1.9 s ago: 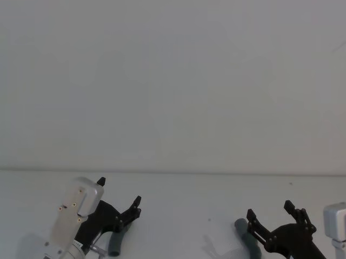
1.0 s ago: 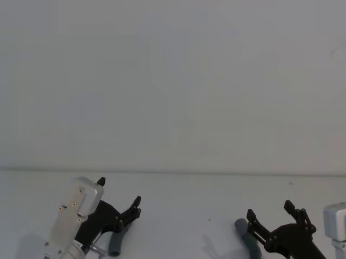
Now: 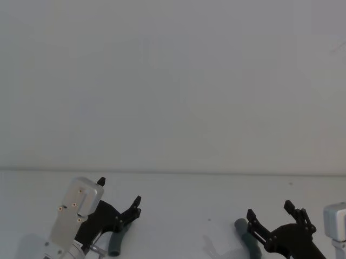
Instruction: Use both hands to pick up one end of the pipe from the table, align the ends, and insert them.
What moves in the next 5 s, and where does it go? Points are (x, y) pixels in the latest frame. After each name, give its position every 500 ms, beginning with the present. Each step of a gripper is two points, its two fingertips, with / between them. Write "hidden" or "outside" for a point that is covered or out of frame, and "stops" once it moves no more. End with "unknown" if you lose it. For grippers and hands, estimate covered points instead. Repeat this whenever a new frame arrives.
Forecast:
left gripper: (104, 178)/(139, 197) (104, 178)/(139, 197) (104, 178)/(139, 197) (104, 178)/(139, 197) (104, 184)/(139, 203) (103, 196)/(138, 213) (98, 203)/(132, 220) (96, 205)/(130, 222) (95, 208)/(128, 224) (97, 208)/(130, 223) (102, 204)/(133, 219)

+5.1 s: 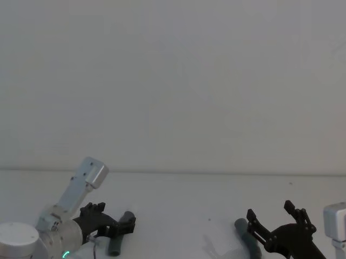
left gripper: (103, 203)/(134, 218) (106, 207)/(136, 221) (108, 210)/(138, 224) (110, 213)/(140, 226) (112, 213)/(140, 226) (116, 214)/(137, 223) (120, 216)/(133, 222) stops
right gripper: (250, 210)/(287, 201) (250, 210)/(287, 201) (250, 210)/(287, 201) (250, 210)/(287, 201) (250, 210)/(287, 201) (250, 210)/(287, 201) (250, 210)/(287, 201) (249, 211)/(287, 202) (248, 220)/(285, 209) (249, 235)/(283, 220) (249, 245)/(282, 230)

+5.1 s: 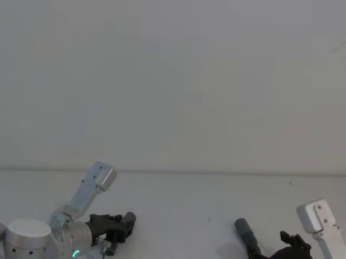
gray pipe with white connector: (121, 231) (121, 231) (121, 231) (121, 231) (121, 231) (121, 231) (121, 231) (121, 231) (126, 231) (131, 232) (136, 232)
gray pipe with open socket: (250, 241) (250, 241) (250, 241) (250, 241) (250, 241) (251, 241) (252, 241) (254, 241) (252, 245) (251, 250) (249, 255)
left gripper: (121, 216)/(132, 222) (121, 216)/(132, 222) (121, 216)/(132, 222) (121, 216)/(132, 222) (121, 216)/(132, 222) (121, 216)/(133, 222) (121, 216)/(133, 222) (122, 216)/(133, 222) (128, 217)/(139, 225) (135, 218)/(145, 228) (142, 219)/(151, 231)
right gripper: (249, 247)/(282, 232) (243, 250)/(276, 238) (237, 248)/(270, 237) (237, 246)/(269, 237) (239, 246)/(269, 239) (242, 245)/(267, 240) (246, 245)/(265, 240) (250, 244)/(262, 241) (249, 249)/(261, 245) (248, 254)/(259, 249) (247, 258)/(258, 253)

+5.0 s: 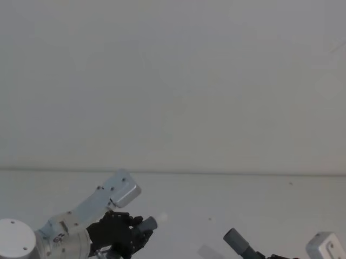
gray pipe with white connector: (136, 232) (146, 231) (154, 233) (158, 237) (161, 241) (164, 246) (164, 240) (167, 238) (171, 241) (171, 244) (168, 246)
gray pipe with open socket: (249, 255) (251, 252) (245, 256) (241, 258) (238, 258) (235, 258) (230, 258) (233, 258) stops
left gripper: (142, 219)/(151, 231) (152, 218)/(161, 233) (162, 220)/(168, 236) (167, 224)/(172, 241) (171, 228)/(175, 246) (175, 232)/(177, 251) (175, 226)/(178, 245) (178, 225)/(181, 244) (182, 227)/(185, 246) (183, 230)/(185, 249) (180, 234)/(181, 252)
right gripper: (247, 258)/(258, 253) (247, 258)/(257, 248) (242, 258)/(251, 252) outside outside outside outside outside (232, 258)/(240, 255) stops

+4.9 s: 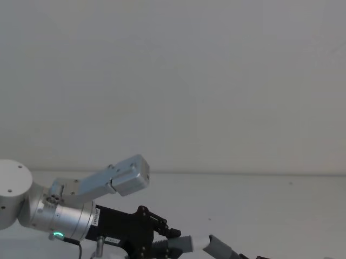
gray pipe with white connector: (169, 247) (167, 246) (170, 246) (170, 252) (168, 257) (166, 258) (163, 257) (163, 256) (161, 255) (159, 255) (157, 256)
gray pipe with open socket: (234, 257) (234, 258) (230, 258) (225, 258) (224, 258) (229, 258) (227, 258) hidden hidden hidden (247, 256)
left gripper: (180, 234)/(182, 252) (180, 234)/(180, 251) (183, 234)/(182, 251) (184, 240)/(182, 257) (183, 246)/(180, 258) (180, 248)/(176, 258) (179, 247)/(175, 258) (178, 244)/(173, 258) (176, 243)/(170, 258) (174, 243)/(168, 258) (171, 243)/(165, 258)
right gripper: (232, 258)/(241, 255) (232, 258)/(241, 257) outside outside outside outside outside outside outside outside (242, 258)/(248, 249)

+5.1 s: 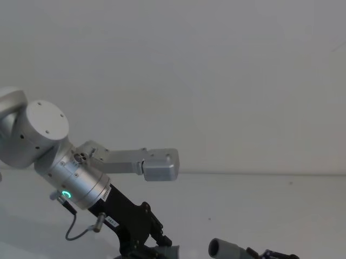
gray pipe with open socket: (247, 256) (246, 254) (244, 252) (243, 252) (243, 253) (242, 252) (242, 252) (241, 254) stops
left gripper: (171, 243)/(165, 258) (171, 241)/(166, 257) (171, 239)/(168, 256) (174, 239)/(171, 256) (176, 240)/(173, 256) (176, 240)/(173, 256) (176, 241)/(172, 257) (176, 240)/(172, 256) (175, 241)/(172, 256) stops

